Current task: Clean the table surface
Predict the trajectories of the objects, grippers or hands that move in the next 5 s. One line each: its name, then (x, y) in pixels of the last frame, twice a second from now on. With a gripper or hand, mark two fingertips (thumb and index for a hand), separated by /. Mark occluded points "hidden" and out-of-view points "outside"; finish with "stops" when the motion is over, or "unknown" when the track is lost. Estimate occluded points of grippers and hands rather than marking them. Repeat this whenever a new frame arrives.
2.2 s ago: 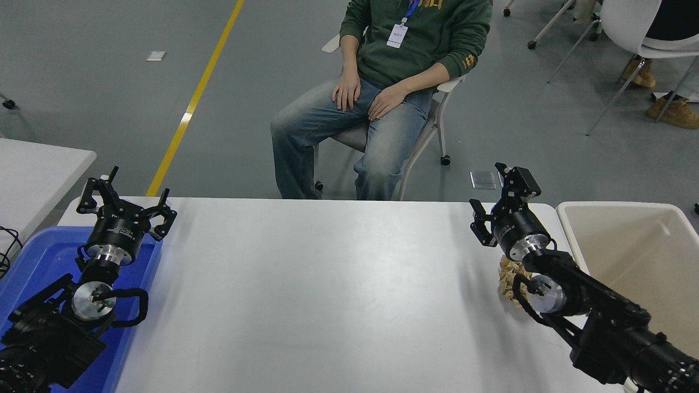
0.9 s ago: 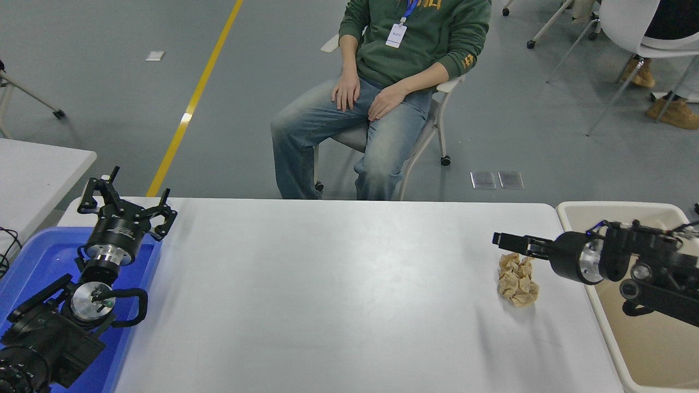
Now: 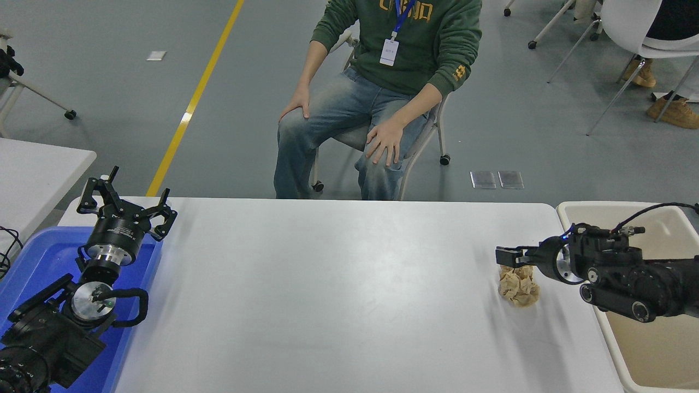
crumpled brown paper ball: (519, 279) (519, 279) (519, 278) (522, 278) (518, 276) (526, 257) (568, 238) (619, 218) (652, 202) hidden (694, 263)
human hand on the left: (306, 118)/(280, 119) (300, 130)/(283, 127) (326, 98)/(316, 96) (328, 96)/(317, 94) (317, 113)/(302, 114) (326, 115)/(312, 114) (366, 128)/(349, 126) (410, 138)/(387, 136) (449, 135)/(428, 137) (480, 131)/(470, 147) (481, 134)/(471, 150)
human hand on the right: (367, 139)/(367, 156) (366, 152)/(363, 167) (373, 136)/(368, 151) (377, 128)/(367, 140) (378, 143)/(368, 156) (391, 150)/(382, 163) (431, 155)/(423, 169) (467, 157)/(458, 170) (478, 150)/(470, 162) stops
robot's right gripper: (494, 251)/(533, 247) (492, 256)/(530, 265) (489, 269)/(527, 276) (490, 276)/(521, 280) (500, 279)/(500, 279) (505, 257)/(505, 257) (541, 241)/(541, 241) (599, 213)/(599, 213) (669, 197)/(669, 197) outside (687, 259)/(687, 259)

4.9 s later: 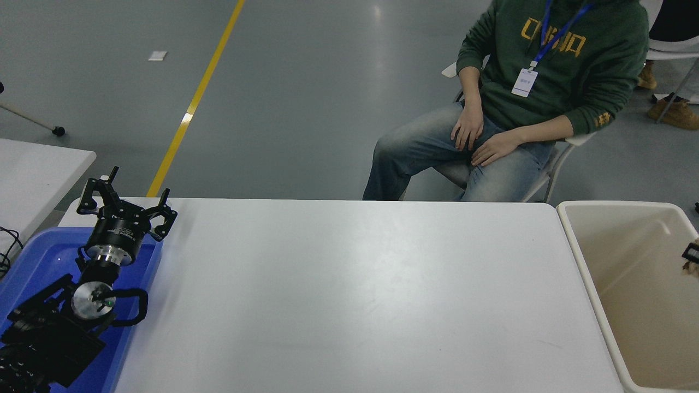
crumpled brown paper ball: (697, 260) (680, 282) (670, 286) (670, 283) (673, 277) hidden hidden hidden hidden hidden hidden
robot's right gripper: (691, 254)/(691, 254) (661, 278)/(661, 278) (651, 281)/(651, 281) (647, 275)/(653, 277) (634, 261)/(678, 285) (636, 258)/(680, 284) (642, 241)/(684, 268) (659, 225)/(691, 259) (640, 185)/(638, 224) (600, 164)/(576, 200) (560, 156)/(529, 187)

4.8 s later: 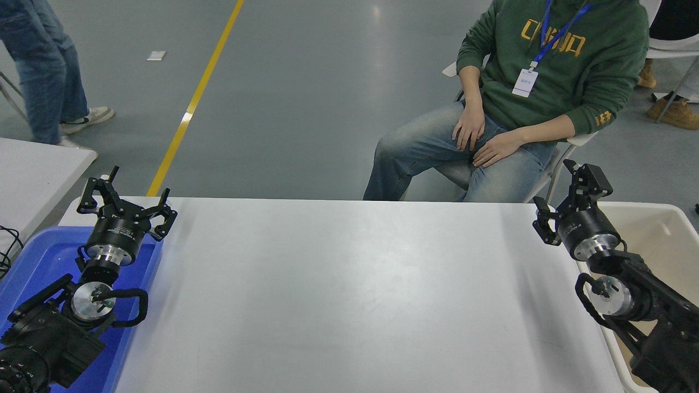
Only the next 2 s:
robot's right gripper: (570, 156)/(540, 190) (546, 164)/(513, 193) (552, 167)/(517, 192) (558, 171)/(522, 195) (559, 170)/(522, 194)

